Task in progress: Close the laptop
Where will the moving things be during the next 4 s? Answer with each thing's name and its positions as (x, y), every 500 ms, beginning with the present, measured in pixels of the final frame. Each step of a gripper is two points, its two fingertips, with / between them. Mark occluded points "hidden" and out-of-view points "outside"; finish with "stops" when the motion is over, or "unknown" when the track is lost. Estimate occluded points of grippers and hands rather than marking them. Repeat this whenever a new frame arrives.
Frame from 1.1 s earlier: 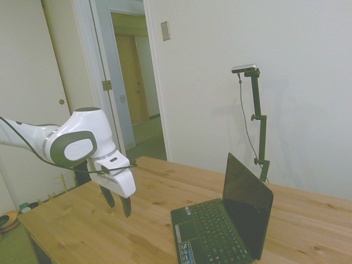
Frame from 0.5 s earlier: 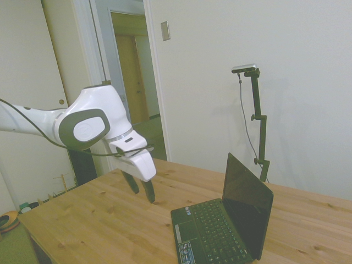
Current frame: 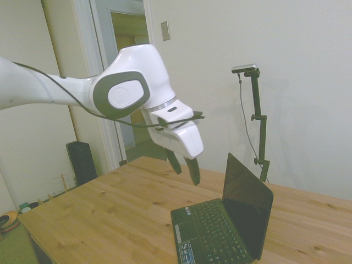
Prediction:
black laptop: (225, 220) (225, 220) (225, 220) (225, 220) (225, 220) (224, 220) (220, 221) (214, 225) (212, 233)
gripper: (197, 182)/(181, 172) (253, 172)/(229, 163) (300, 171)/(270, 161) (306, 173)/(277, 164) (292, 176)/(266, 166) (266, 175)/(254, 169) (231, 169)/(226, 167) (203, 173)/(203, 173) (190, 226)/(190, 226)

